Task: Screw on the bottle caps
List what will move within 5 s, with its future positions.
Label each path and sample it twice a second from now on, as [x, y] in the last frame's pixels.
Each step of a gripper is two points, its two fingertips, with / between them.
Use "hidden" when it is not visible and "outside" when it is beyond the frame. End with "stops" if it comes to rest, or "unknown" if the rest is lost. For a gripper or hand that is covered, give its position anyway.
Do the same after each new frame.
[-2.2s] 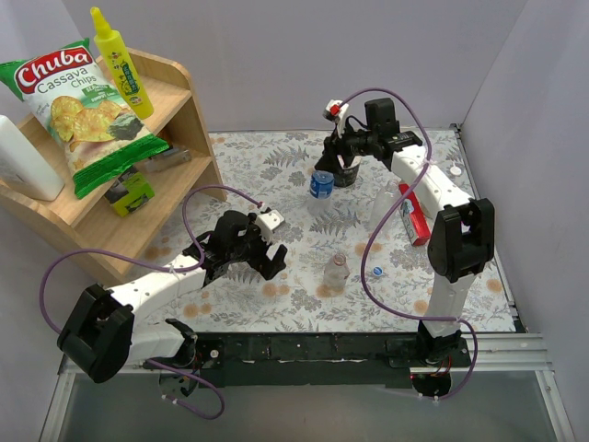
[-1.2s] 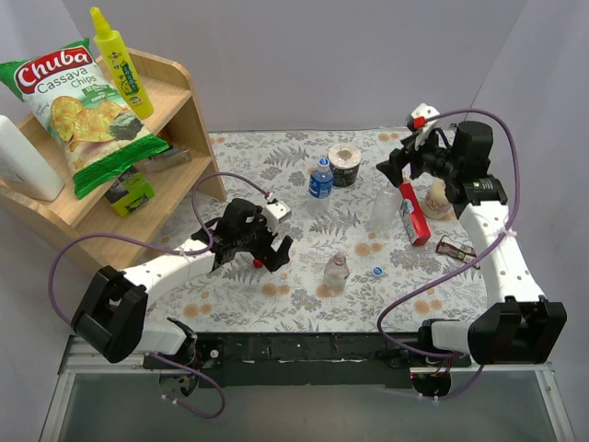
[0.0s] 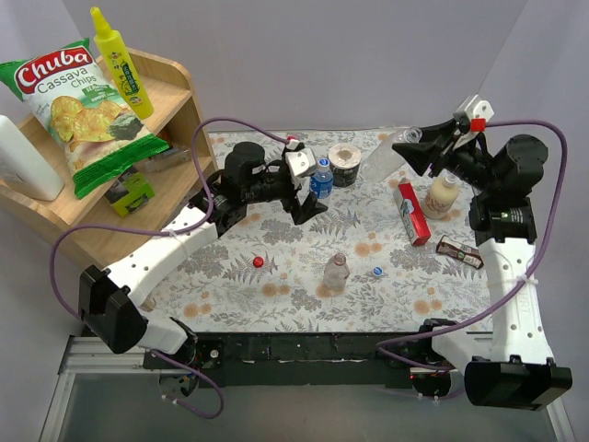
clear unlabeled plastic bottle: [387, 156] [377, 157] [372, 166] [371, 169] [339, 158] [310, 172] [302, 180] [299, 182] [297, 184] [294, 196] [288, 227]
blue and white bottle cap: [377, 272] [377, 272] [377, 272] [377, 272] [377, 272] [377, 272] hidden hidden hidden hidden [358, 211]
robot's left gripper: [315, 174]/[329, 208] [341, 167]/[358, 201] [351, 163]/[368, 195] [360, 177]/[369, 199] [340, 176]/[349, 193] [307, 190]/[315, 209] [299, 202]/[307, 220] [295, 199]/[303, 217] [293, 204]/[302, 221] [293, 209]/[301, 226] [293, 238]/[299, 255]
robot's right gripper: [396, 140]/[406, 130] [388, 136]/[395, 129] [377, 152]/[384, 144] [376, 155]/[383, 146] [377, 160]/[394, 135] [377, 216]/[385, 194] [380, 276]/[377, 250] [377, 277]/[373, 258] [377, 278]/[372, 263] [375, 275]/[372, 267] [356, 204]/[357, 193]

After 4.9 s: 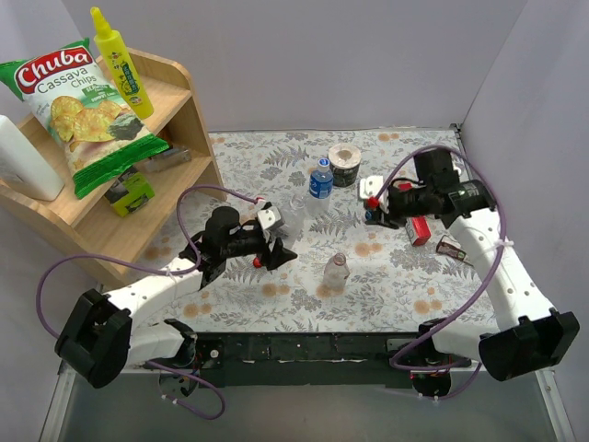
clear unlabeled plastic bottle: [287, 226] [289, 234] [291, 240] [292, 243] [287, 240] [284, 239] [284, 239] [283, 239] stops
blue and white bottle cap: [369, 215] [316, 196] [309, 218] [309, 224] [303, 219] [298, 215] hidden hidden hidden hidden hidden
robot's left gripper: [290, 238]/[297, 254] [298, 242]/[303, 260] [298, 243]/[301, 263] [298, 243]/[301, 263] [292, 243]/[297, 262] [286, 235]/[294, 252] [284, 236]/[293, 252] [280, 237]/[291, 252] [278, 241]/[289, 256] stops
robot's right gripper: [365, 221]/[365, 210] [312, 203]/[310, 192] [307, 225]/[302, 215] [308, 233]/[303, 222] [302, 233]/[298, 223] [297, 222]/[296, 212] [296, 223]/[297, 214] [292, 219]/[294, 210] stops

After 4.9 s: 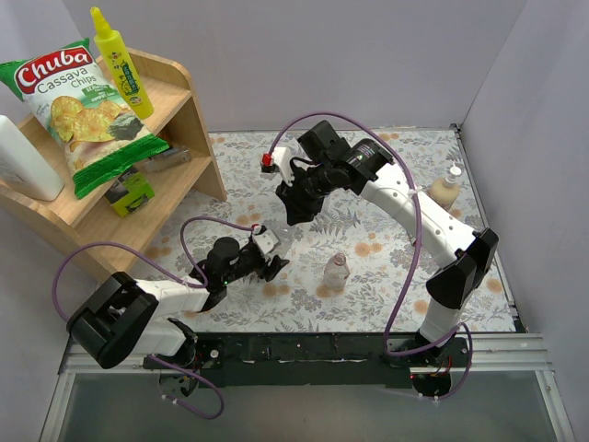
clear unlabeled plastic bottle: [280, 241] [278, 237] [282, 244] [291, 257] [292, 258] [290, 258] [286, 253] [280, 240] [274, 235] stops
blue and white bottle cap: hidden hidden [292, 221] [308, 239] hidden hidden [304, 235] [296, 218] [289, 210] hidden hidden
robot's left gripper: [279, 244]/[289, 259] [280, 240]/[291, 255] [285, 254]/[294, 270] [291, 263]/[294, 282] [291, 263]/[293, 281] [291, 262]/[293, 281] [283, 253]/[288, 272] [274, 238]/[285, 253] [264, 235]/[277, 249] [259, 231]/[272, 245] [259, 231]/[271, 245]
robot's right gripper: [289, 221]/[292, 213] [292, 234]/[297, 215] [311, 251]/[312, 219] [317, 252]/[305, 226] [317, 253]/[306, 236] [314, 249]/[307, 238] [306, 246]/[301, 236] [292, 221]/[292, 212] [287, 214]/[289, 208] [288, 217]/[290, 211] [288, 219]/[291, 213]

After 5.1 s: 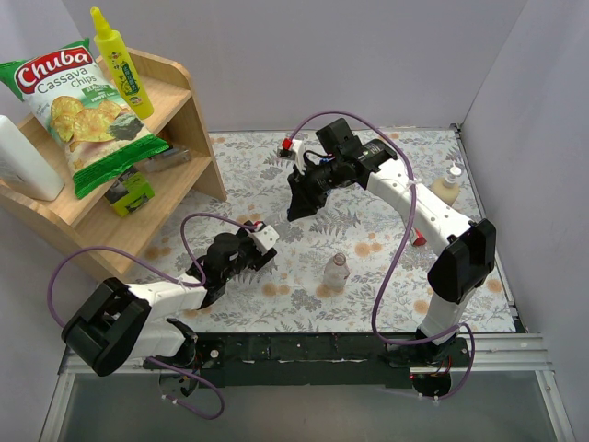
clear unlabeled plastic bottle: [273, 237] [273, 237] [277, 234] [282, 237] [288, 245] [294, 252] [295, 252] [295, 250] [284, 238] [281, 234] [289, 244]
blue and white bottle cap: hidden hidden [290, 208] hidden hidden hidden hidden hidden hidden hidden [311, 223]
robot's left gripper: [259, 231]/[272, 245] [261, 233]/[273, 247] [268, 230]/[281, 243] [289, 253]/[296, 269] [291, 260]/[294, 277] [293, 262]/[294, 280] [293, 262]/[294, 280] [294, 261]/[295, 278] [279, 241]/[288, 256] [272, 235]/[284, 248] [282, 255]/[287, 272]
robot's right gripper: [288, 219]/[290, 213] [288, 217]/[291, 211] [287, 228]/[296, 208] [320, 216]/[320, 189] [321, 244]/[307, 218] [318, 242]/[306, 224] [319, 244]/[309, 231] [317, 242]/[310, 233] [297, 219]/[295, 210] [290, 214]/[297, 199] [322, 221]/[315, 192]

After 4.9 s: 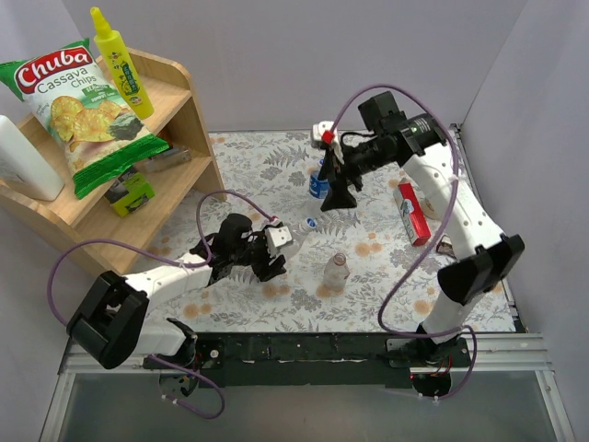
clear unlabeled plastic bottle: [289, 243] [293, 249] [291, 245] [285, 235] [285, 222] [290, 232] [296, 244] [296, 244] [292, 221] [278, 200] [289, 204]
blue and white bottle cap: [311, 223] hidden hidden hidden hidden [313, 212] [318, 225] [318, 227] hidden [291, 176] [304, 178]
robot's left gripper: [280, 253]/[286, 270] [288, 264]/[289, 281] [289, 262]/[290, 280] [270, 241]/[280, 256] [264, 228]/[277, 242] [285, 244]/[289, 262] [288, 256]/[289, 274] [288, 255]/[289, 272] [272, 231]/[283, 246] [275, 218]/[284, 233] [294, 228]/[297, 244]
robot's right gripper: [320, 208]/[317, 181] [324, 244]/[312, 223] [319, 241]/[313, 232] [301, 219]/[302, 213] [302, 204]/[311, 192] [324, 231]/[315, 198] [322, 235]/[311, 213] [318, 232]/[313, 222] [305, 205]/[308, 200] [324, 190]/[325, 166] [311, 188]/[306, 168]

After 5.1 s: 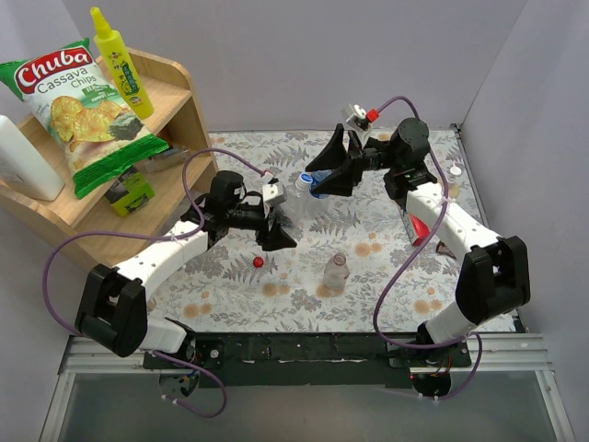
clear unlabeled plastic bottle: [291, 204] [291, 201] [293, 198] [294, 199] [294, 200] [295, 202] [296, 195] [293, 190] [285, 200] [289, 208] [290, 205]
blue and white bottle cap: [306, 179] [305, 175] [306, 171] [307, 173] [307, 174] [310, 176] [308, 167] [303, 159] [298, 174] [304, 182] [304, 180]
robot's left gripper: [294, 228]/[297, 243] [295, 227]/[297, 243] [287, 214]/[300, 227] [282, 208]/[293, 222] [297, 224]/[302, 240] [298, 226]/[302, 242] [298, 211]/[308, 226] [289, 207]/[304, 219] [289, 224]/[294, 240] [293, 229]/[295, 246] [294, 223]/[298, 240]
robot's right gripper: [310, 188]/[305, 168] [302, 185]/[299, 176] [297, 175]/[301, 170] [315, 198]/[322, 180] [312, 185]/[307, 160] [306, 187]/[300, 169] [302, 169]/[304, 162] [295, 172]/[312, 155] [314, 197]/[310, 173] [304, 194]/[300, 177] [299, 182]/[298, 173]

